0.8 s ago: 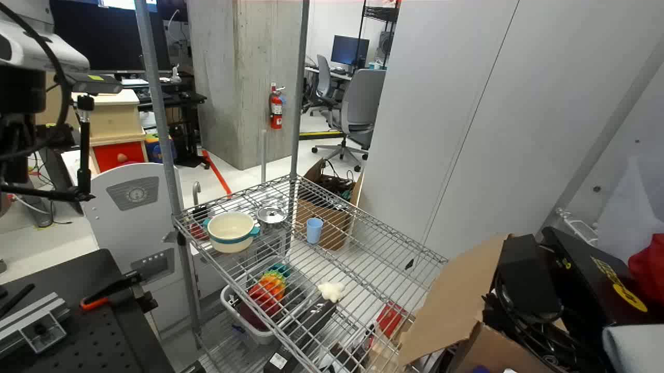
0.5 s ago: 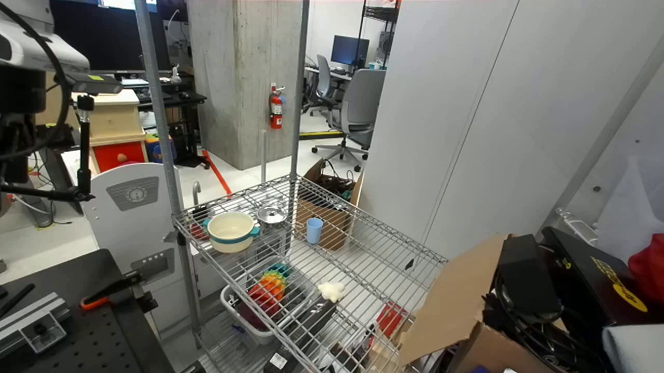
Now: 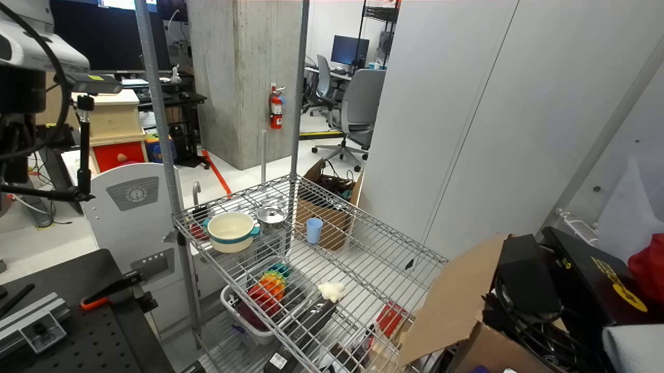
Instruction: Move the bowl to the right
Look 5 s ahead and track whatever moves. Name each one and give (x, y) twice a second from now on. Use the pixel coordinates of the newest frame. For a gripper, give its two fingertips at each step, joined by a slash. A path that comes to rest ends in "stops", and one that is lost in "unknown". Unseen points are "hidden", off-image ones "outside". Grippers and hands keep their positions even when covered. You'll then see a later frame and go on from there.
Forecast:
cream bowl with teal handles: (231, 232) (231, 232) (231, 232) (231, 232) (231, 232) (231, 232) (231, 232) (231, 233) (230, 228) (231, 240) (257, 278)
gripper: outside/(16, 184) (39, 217)/(54, 188) (163, 237)/(142, 212) (223, 240)/(201, 219) (225, 239)/(210, 221) (224, 246)/(213, 229) (232, 251)/(223, 236) (234, 253)/(231, 247) (241, 243)/(240, 242) (228, 251)/(228, 249) (258, 305)/(258, 303)

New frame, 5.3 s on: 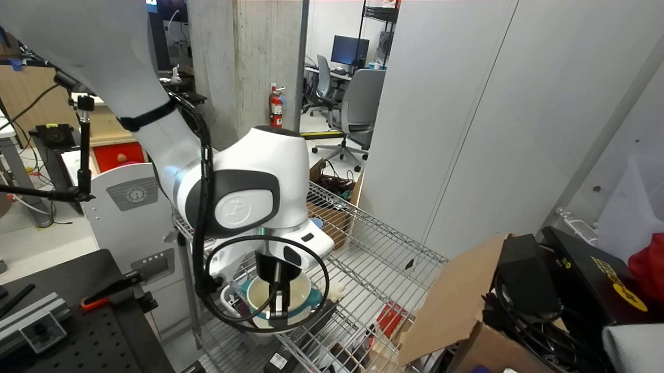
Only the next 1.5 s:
cream bowl with teal handles: (280, 300) (280, 296) (280, 291) (280, 286)
gripper: (280, 328)/(280, 325) (281, 324)/(281, 321) (280, 306)/(280, 304) (270, 314)/(270, 296)

